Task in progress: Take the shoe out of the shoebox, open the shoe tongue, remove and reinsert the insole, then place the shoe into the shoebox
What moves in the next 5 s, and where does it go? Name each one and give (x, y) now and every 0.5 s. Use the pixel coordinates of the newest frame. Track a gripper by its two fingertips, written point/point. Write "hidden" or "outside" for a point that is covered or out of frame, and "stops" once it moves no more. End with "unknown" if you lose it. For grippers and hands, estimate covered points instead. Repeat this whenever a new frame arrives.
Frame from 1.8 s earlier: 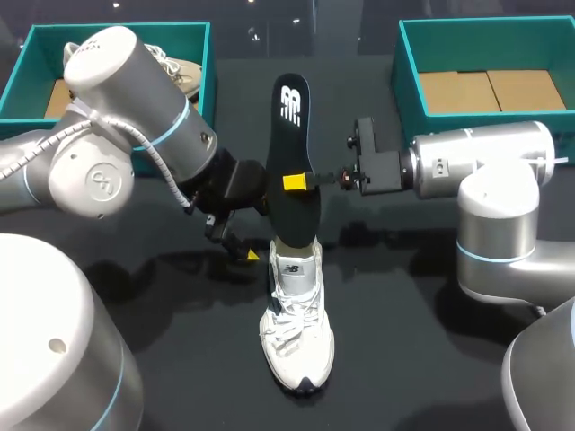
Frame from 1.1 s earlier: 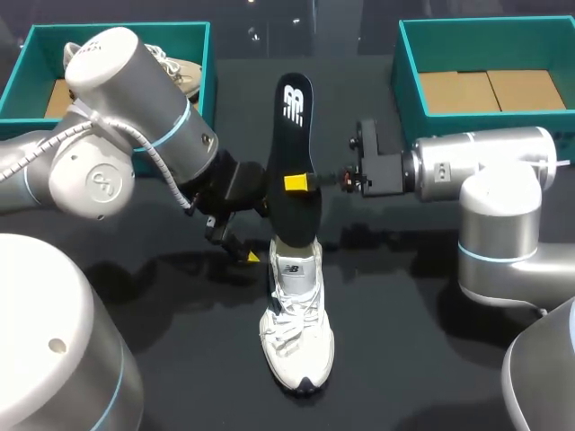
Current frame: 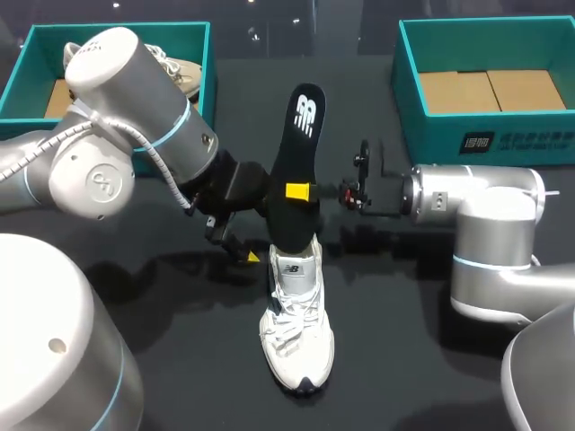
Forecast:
black insole: (295, 171) (296, 179) (296, 187) (296, 199) (295, 215) (293, 224) (292, 232) (292, 233) (293, 232) (293, 234) (294, 249)
robot's right gripper: (285, 192)/(285, 192) (286, 198)/(286, 198) (287, 209)/(287, 209) (286, 220)/(286, 220) (287, 238)/(287, 237) (283, 256)/(283, 255) (282, 261)/(282, 261) (281, 256)/(282, 253) (281, 243)/(281, 240) (282, 224)/(282, 224) (284, 249)/(285, 249)

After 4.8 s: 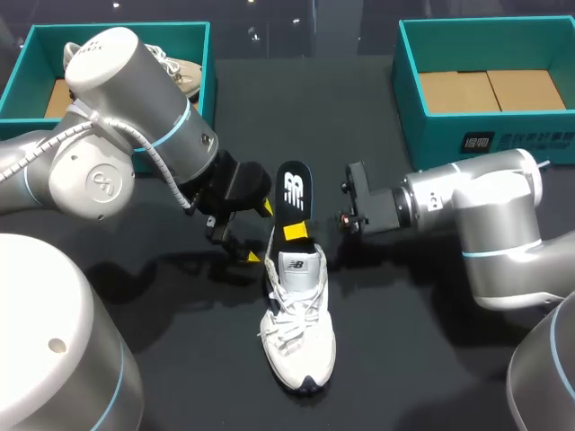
black insole: (295, 245) (294, 255) (293, 264) (295, 264) (297, 286) (297, 290) (297, 294) (297, 298) (296, 301) stops
robot's right gripper: (284, 236)/(284, 236) (281, 263)/(281, 263) (277, 256)/(279, 255) (282, 232)/(283, 232) (285, 252)/(285, 252) (279, 256)/(280, 256) (284, 234)/(286, 234) (282, 258)/(283, 258) (277, 245)/(280, 244) (280, 245)/(281, 245) (276, 252)/(278, 252)

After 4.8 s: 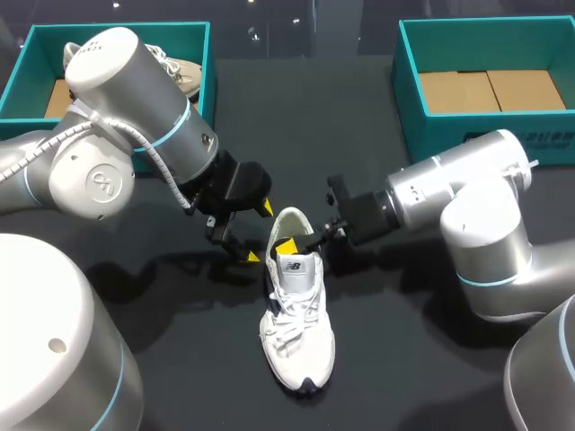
robot's left gripper: (266, 220)/(255, 261) (267, 218)/(255, 259) (259, 210)/(244, 251) (232, 196)/(209, 235) (198, 173)/(167, 209) (169, 149)/(129, 178) (165, 145)/(123, 172) (149, 129)/(103, 150) stops
robot's right gripper: (277, 257)/(278, 257) (276, 244)/(284, 243) (298, 232)/(306, 232) (331, 224)/(341, 226) (353, 205)/(364, 208) (335, 199)/(335, 199) (324, 203)/(324, 203) (297, 223)/(297, 223) (289, 230)/(289, 230) (284, 237)/(284, 237) (299, 248)/(299, 248)

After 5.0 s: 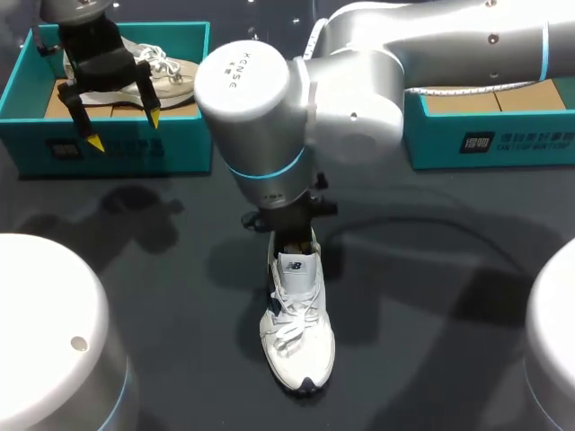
robot's right gripper: (299, 248)/(299, 248) (291, 258)/(291, 258) (285, 254)/(285, 254) (291, 260)/(291, 260) (298, 268)/(298, 268) (290, 269)/(290, 269) (289, 257)/(293, 256) (282, 267)/(303, 264) (265, 278)/(315, 272) (266, 275)/(317, 269) (273, 283)/(315, 277)

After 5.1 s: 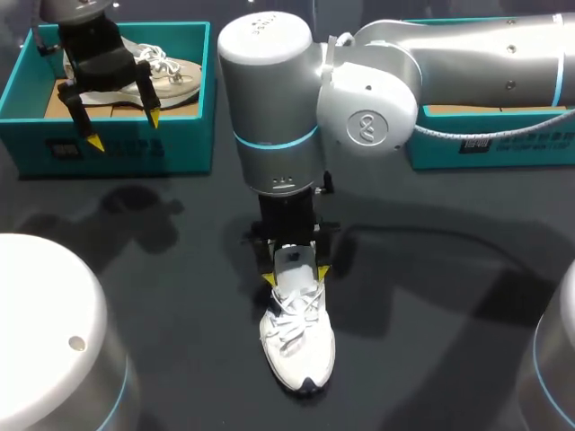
robot's right gripper: (275, 285)/(314, 280) (284, 307)/(305, 305) (295, 303)/(304, 302) (287, 274)/(297, 272) (290, 268)/(299, 266) (290, 266)/(299, 263) (283, 248)/(300, 239) (268, 249)/(295, 207) (278, 238)/(284, 191) (282, 238)/(287, 193) (289, 243)/(291, 200)

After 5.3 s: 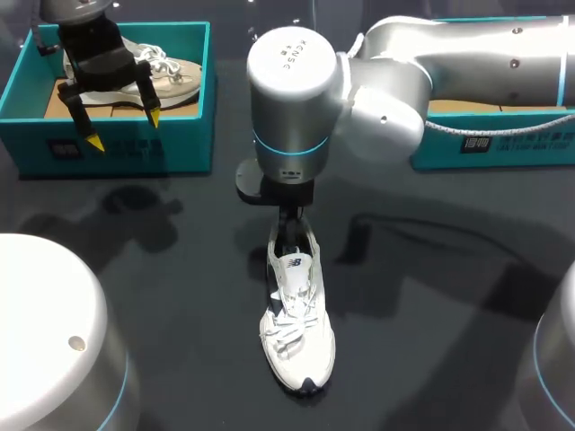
white sneaker: (297, 304) (297, 304) (295, 303) (303, 289) (326, 262) (333, 243) (396, 182) (483, 134) (556, 93) (569, 78) (573, 59)
black insole: (296, 304) (296, 304) (294, 304) (303, 290) (326, 263) (333, 245) (396, 185) (483, 137) (556, 95) (568, 85) hidden
robot's right gripper: (291, 245)/(293, 206) (292, 242)/(292, 216) (289, 236)/(289, 228) (293, 221)/(293, 214) (320, 180)/(320, 172) (321, 169)/(321, 161) (380, 98)/(379, 89) (468, 50)/(465, 42) (535, 27)/(533, 19) (550, 20)/(547, 12) (562, 6)/outside

